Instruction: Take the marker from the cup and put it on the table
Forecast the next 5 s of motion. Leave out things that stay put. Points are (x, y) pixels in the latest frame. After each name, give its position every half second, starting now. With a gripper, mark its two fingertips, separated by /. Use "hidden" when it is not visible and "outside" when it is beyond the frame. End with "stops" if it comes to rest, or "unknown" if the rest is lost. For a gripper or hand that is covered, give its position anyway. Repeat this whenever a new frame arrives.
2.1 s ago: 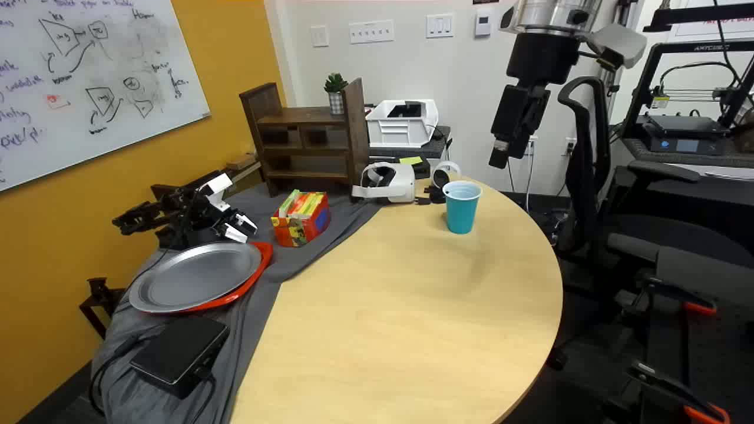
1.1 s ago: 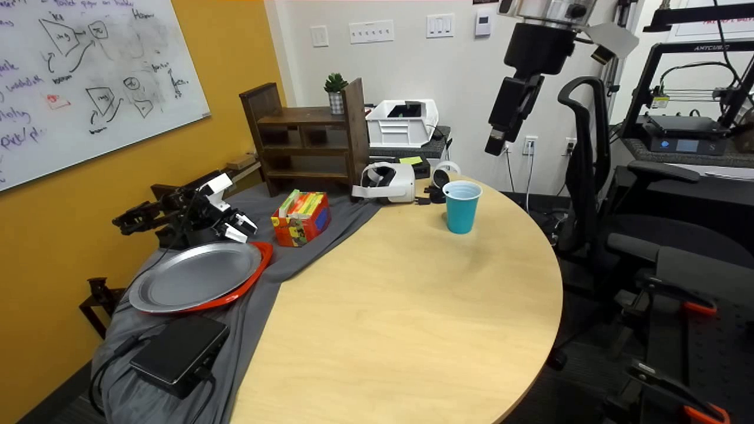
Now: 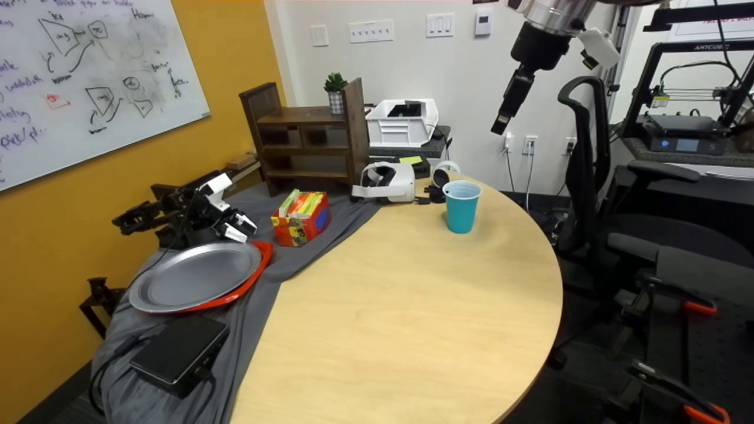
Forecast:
gripper: (502, 115)/(496, 132) (497, 119)/(493, 136) (492, 131)/(490, 148) (484, 142)/(481, 160) (483, 157)/(480, 175) (483, 159)/(480, 177) (481, 166)/(478, 184) (476, 173)/(473, 185) (474, 175)/(471, 186) (470, 183)/(467, 192) (465, 186)/(462, 195)

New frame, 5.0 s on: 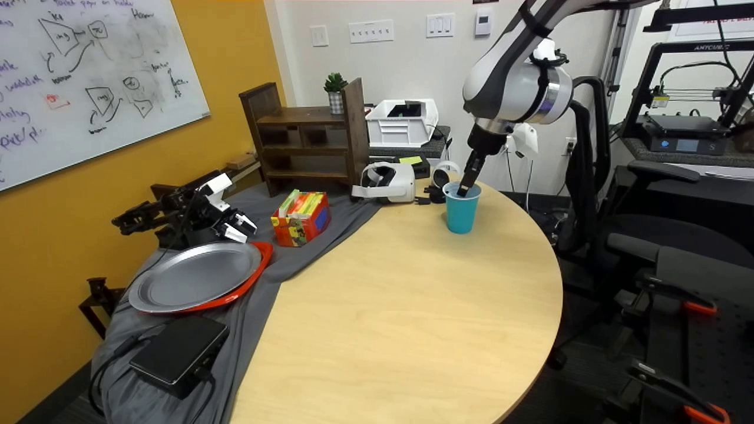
black and white marker: (455, 210) (455, 210) (455, 210) (455, 210) (454, 209) (453, 207) (451, 195) (449, 182) (443, 163) (436, 157) (434, 177)
gripper: (465, 186)/(462, 195) (461, 191)/(458, 199) (458, 194)/(456, 203) (457, 200)/(457, 202) (457, 200)/(457, 202) (453, 193)/(453, 195) (452, 187)/(451, 189) (452, 173)/(452, 175) (446, 151)/(446, 153) (438, 139)/(437, 142) (436, 163)/(436, 165)

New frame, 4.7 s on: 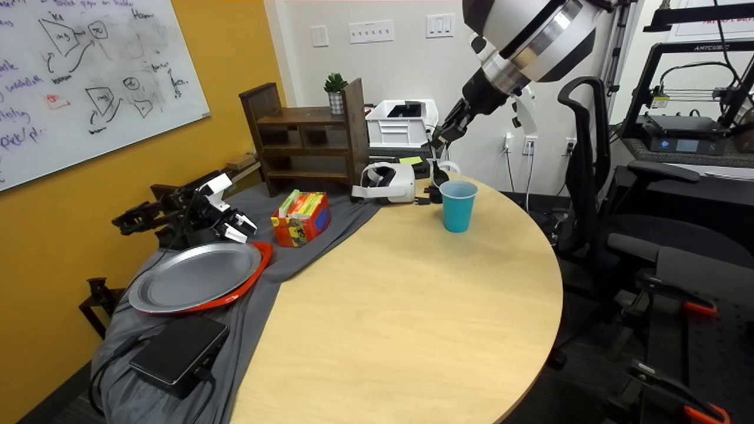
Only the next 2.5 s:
black and white marker: (434, 159) (434, 187) (434, 218) (436, 237) (425, 263) (414, 280)
gripper: (437, 144)/(436, 147) (436, 174)/(436, 176) (432, 205)/(432, 208) (434, 226)/(434, 228) (436, 234)/(438, 238) (435, 226)/(441, 245)

